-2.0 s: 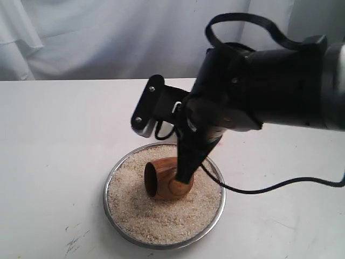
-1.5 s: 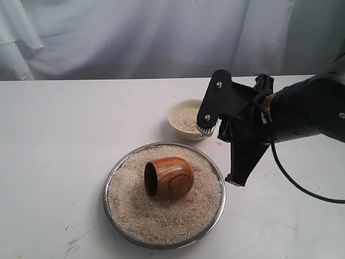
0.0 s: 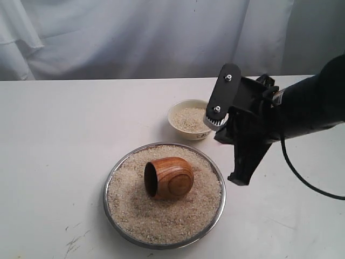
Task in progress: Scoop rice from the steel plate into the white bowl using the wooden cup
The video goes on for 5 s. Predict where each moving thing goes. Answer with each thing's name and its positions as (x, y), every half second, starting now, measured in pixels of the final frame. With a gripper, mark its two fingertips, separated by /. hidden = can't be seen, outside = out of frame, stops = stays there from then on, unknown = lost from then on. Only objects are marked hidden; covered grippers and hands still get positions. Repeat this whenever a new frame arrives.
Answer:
robot's right gripper: (220, 137)/(220, 137) (189, 160)/(189, 160) (194, 169)/(201, 135) (183, 162)/(197, 119) (193, 156)/(197, 116) (189, 172)/(193, 127) (180, 165)/(192, 123) (179, 159)/(194, 119) (183, 168)/(186, 133) (190, 183)/(189, 150) (176, 183)/(178, 147)

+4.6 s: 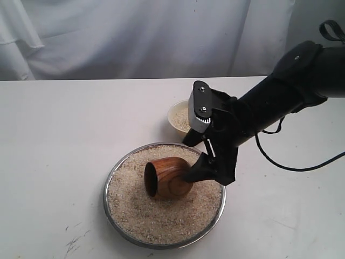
wooden cup: (169, 178) (169, 178) (168, 175) (172, 168) (173, 167) (173, 166) hidden hidden hidden hidden (179, 165)
robot's right gripper: (186, 179)/(186, 146) (175, 186)/(177, 148) (173, 186)/(170, 148) (175, 189)/(175, 154) (173, 188)/(175, 155) (171, 184)/(174, 147) (184, 201)/(178, 161) (205, 189)/(191, 152) (192, 192)/(179, 154) (198, 186)/(184, 149) (179, 190)/(174, 151)

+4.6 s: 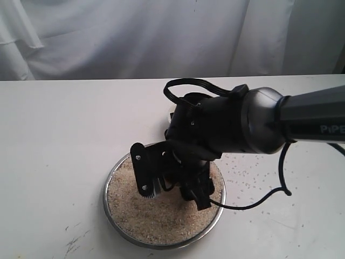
wooden cup: hidden (179, 165) (179, 165) (179, 165) (179, 165) (174, 168) (168, 178) (168, 186) (168, 184) stops
robot's right gripper: (194, 187)/(182, 149) (175, 187)/(174, 146) (166, 172)/(171, 128) (157, 143)/(169, 103) (197, 133)/(197, 133) (187, 143)/(187, 143) (172, 152)/(172, 152) (162, 157)/(162, 157) (176, 154)/(176, 154) (171, 168)/(171, 168) (163, 179)/(163, 179)

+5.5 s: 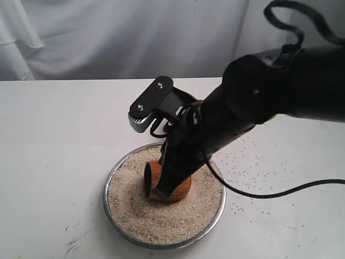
wooden cup: (168, 180) (168, 180) (168, 180) (168, 180) (168, 180) (168, 180) (168, 180) (168, 180) (168, 179) (169, 175) (177, 164)
robot's right gripper: (167, 162)/(167, 162) (193, 156)/(194, 151) (182, 184)/(192, 138) (182, 200)/(179, 151) (172, 192)/(170, 146) (170, 202)/(167, 159) (172, 206)/(170, 164) (172, 201)/(172, 160) (171, 203)/(171, 162) (171, 197)/(174, 162) (172, 178)/(176, 140)

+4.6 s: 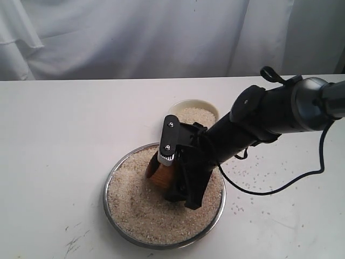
wooden cup: (169, 174) (178, 162) (185, 154) hidden (185, 124) (185, 130) (183, 139) (180, 150) (177, 157) (171, 161) (166, 168)
robot's right gripper: (170, 198)/(174, 163) (178, 179)/(176, 140) (192, 169)/(179, 131) (215, 147)/(195, 112) (212, 134)/(184, 110) (204, 135)/(174, 118) (200, 138)/(170, 122) (195, 155)/(163, 141) (193, 162)/(162, 147) (189, 170)/(162, 146) (181, 177)/(160, 149)

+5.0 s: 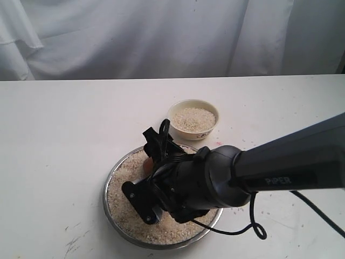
wooden cup: (166, 168) (162, 161) (165, 154) (170, 145) (169, 127) (179, 115) (209, 96) (217, 75) (221, 87) (225, 99) (221, 93)
robot's right gripper: (181, 177)/(160, 149) (174, 181)/(160, 148) (166, 172)/(169, 136) (165, 167)/(179, 135) (157, 151)/(176, 121) (165, 135)/(185, 107) (199, 116)/(217, 86) (211, 94)/(222, 59) (213, 113)/(218, 79) (219, 116)/(222, 84) (218, 111)/(219, 78)

